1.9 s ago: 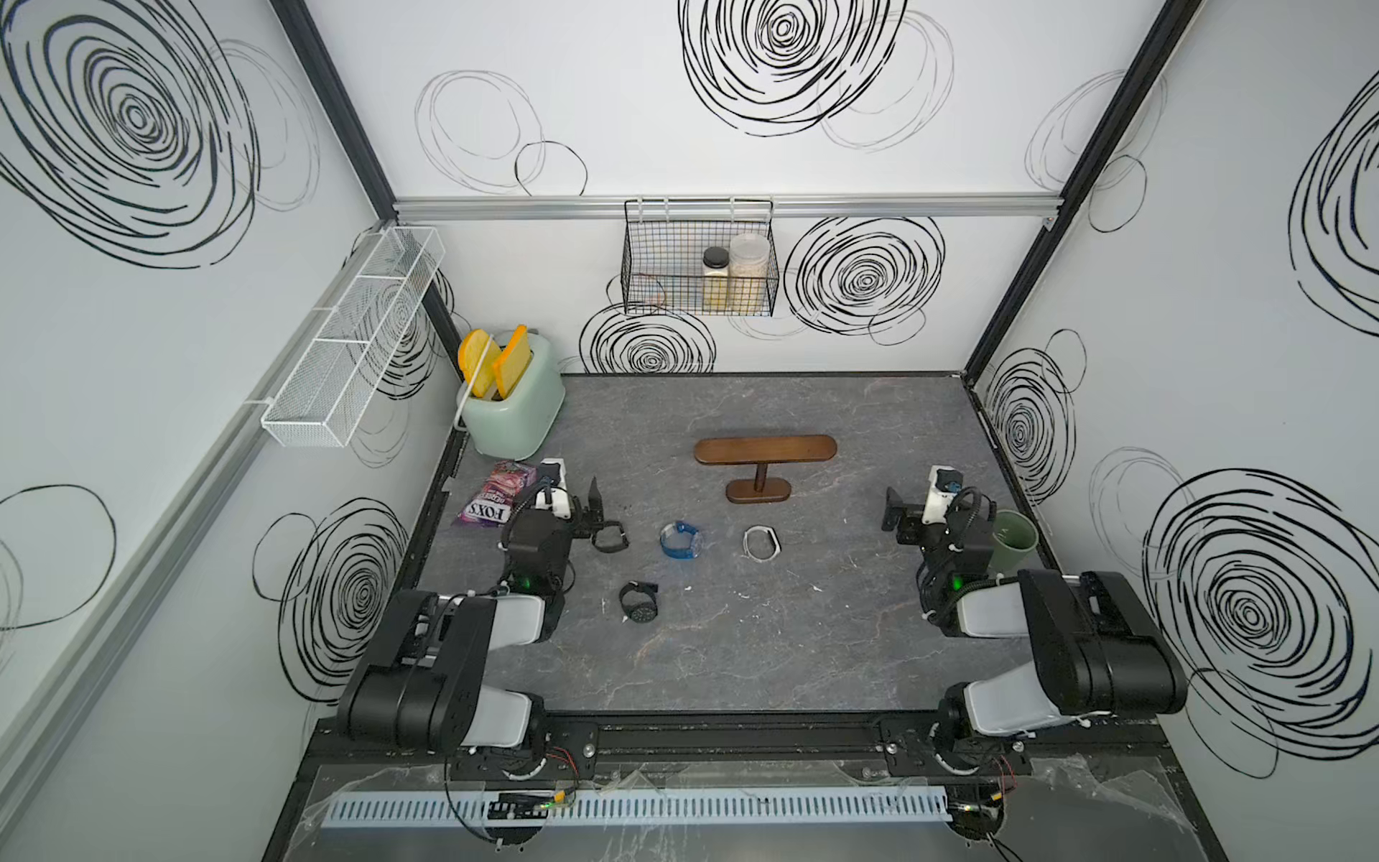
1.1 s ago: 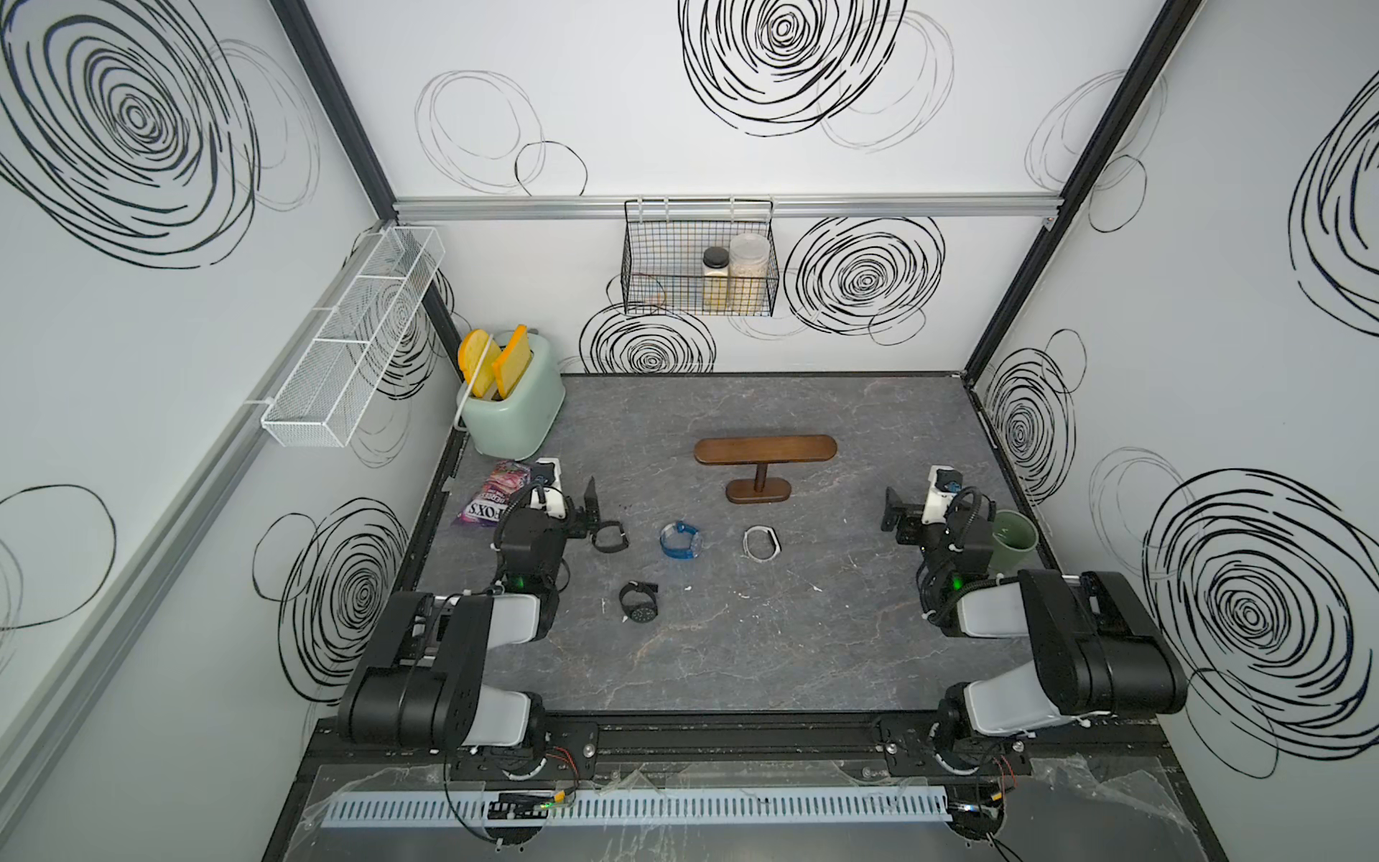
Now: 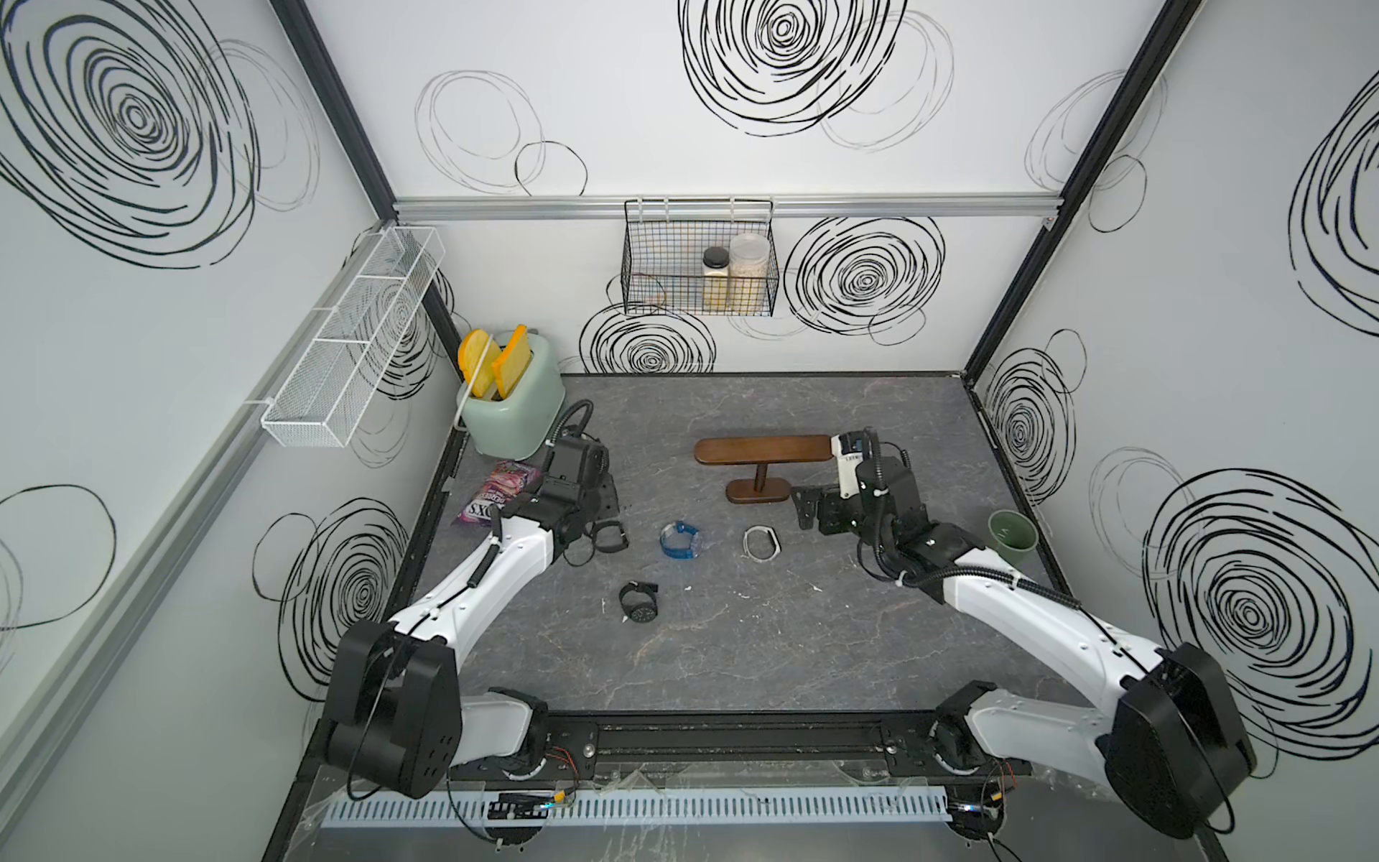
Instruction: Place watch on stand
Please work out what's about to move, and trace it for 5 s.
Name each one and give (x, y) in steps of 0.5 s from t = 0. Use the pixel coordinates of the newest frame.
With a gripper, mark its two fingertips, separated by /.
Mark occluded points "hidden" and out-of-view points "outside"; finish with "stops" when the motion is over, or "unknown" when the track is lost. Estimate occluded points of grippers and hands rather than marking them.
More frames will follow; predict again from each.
black wristwatch: (610, 537) (610, 537) (610, 537) (614, 531) (620, 504) (655, 470) (684, 470) (699, 477) stops
robot's left gripper: (583, 494)/(606, 489) (603, 529)/(621, 525) (613, 536)/(630, 533) (618, 533)/(622, 532) (626, 496)/(629, 495) (659, 467)/(661, 466) (691, 469)/(692, 469) (700, 474)/(701, 474) stops
robot's right gripper: (794, 490)/(845, 485) (760, 527)/(808, 517) (754, 532)/(801, 522) (748, 537)/(794, 526) (751, 535)/(799, 524) (778, 494)/(820, 482) (753, 477)/(776, 466) (722, 479)/(737, 467) (704, 478)/(718, 467) stops

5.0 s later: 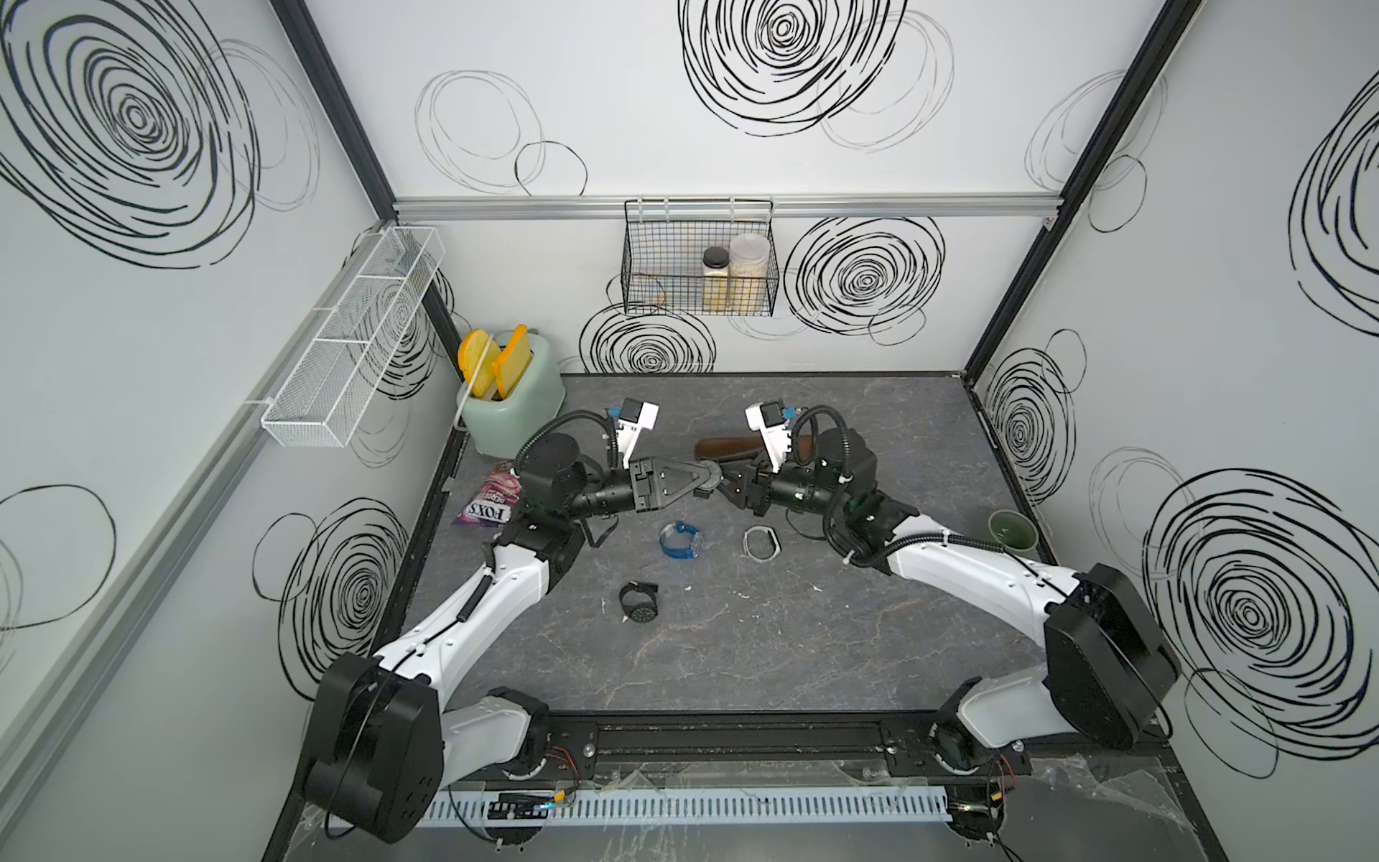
robot's left gripper: (708, 475)/(709, 475) (705, 472)/(706, 472) (672, 475)/(684, 474) (672, 471)/(705, 492) (680, 476)/(713, 498) (686, 477)/(719, 497) (693, 467)/(726, 486) (696, 470)/(727, 486) (703, 477)/(724, 488) (701, 464)/(722, 474) (685, 438)/(707, 444)
robot's right gripper: (701, 472)/(709, 465) (700, 472)/(701, 471) (721, 458)/(723, 457) (726, 456)/(728, 456) (722, 459)/(724, 459) (721, 460)/(723, 459) (721, 460)/(723, 459) (722, 460)/(723, 459) (721, 459)/(723, 458) (724, 455)/(740, 449) (789, 431)/(812, 429)

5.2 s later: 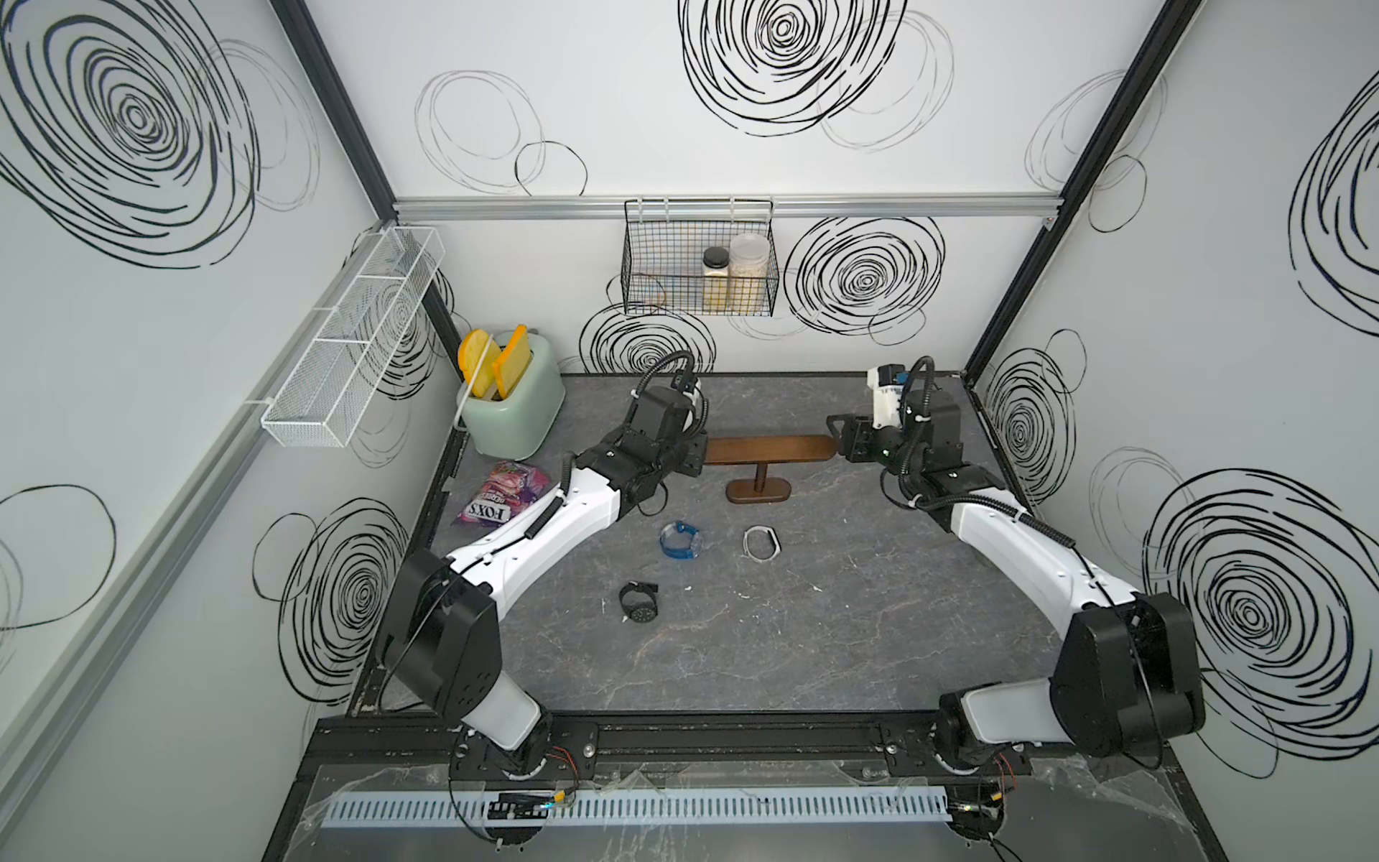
robot's left gripper: (678, 430)/(701, 436) (673, 435)/(696, 439) (671, 445)/(693, 449) (675, 442)/(697, 445) (678, 445)/(700, 448) (688, 451)/(710, 455) (696, 448)/(719, 452) (699, 444)/(721, 449) (705, 445)/(728, 450) (713, 444)/(736, 449) (718, 444)/(741, 448)
robot's right gripper: (827, 420)/(849, 419) (842, 436)/(858, 438) (833, 435)/(847, 437) (827, 440)/(840, 442) (825, 441)/(837, 443) stops

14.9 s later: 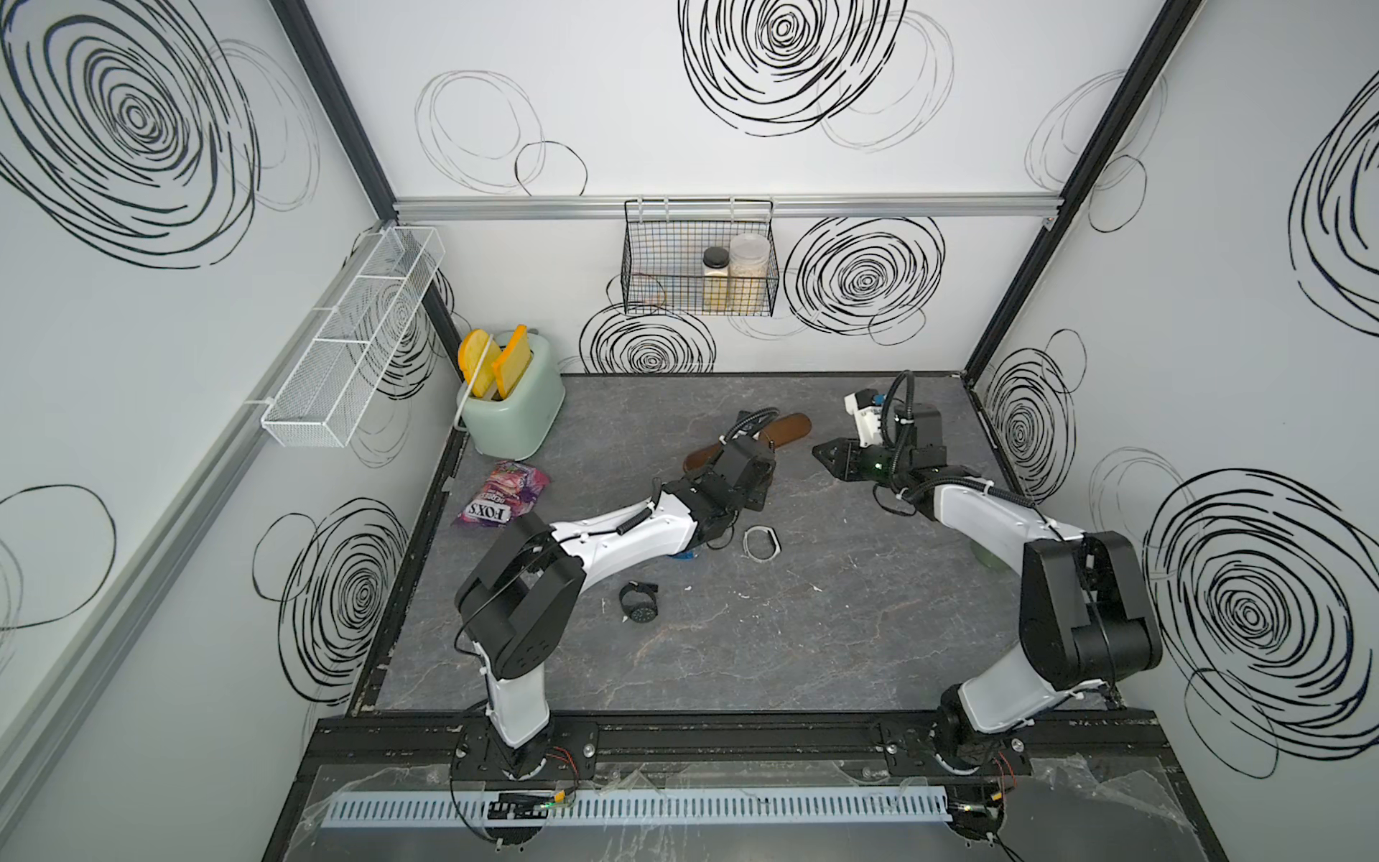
black wristwatch: (745, 435) (743, 437) (737, 444) (740, 450) (743, 456) (744, 461) (738, 458) (732, 455) (722, 446) stops
robot's left gripper: (742, 464)/(750, 466) (743, 466)/(750, 468) (736, 451)/(741, 452) (732, 453)/(736, 454) (751, 466)/(755, 467) (748, 465)/(752, 466) (740, 461)/(744, 462) (734, 457)/(738, 458) (728, 451)/(732, 452) stops
robot's right gripper: (812, 451)/(821, 451) (811, 451)/(821, 451) (809, 452)/(819, 452) (806, 453)/(816, 453) (794, 407)/(804, 406) (747, 388)/(757, 386) (758, 395)/(768, 393) (762, 396)/(773, 394) (764, 400)/(774, 398) (764, 426)/(774, 424) (773, 418)/(784, 417)

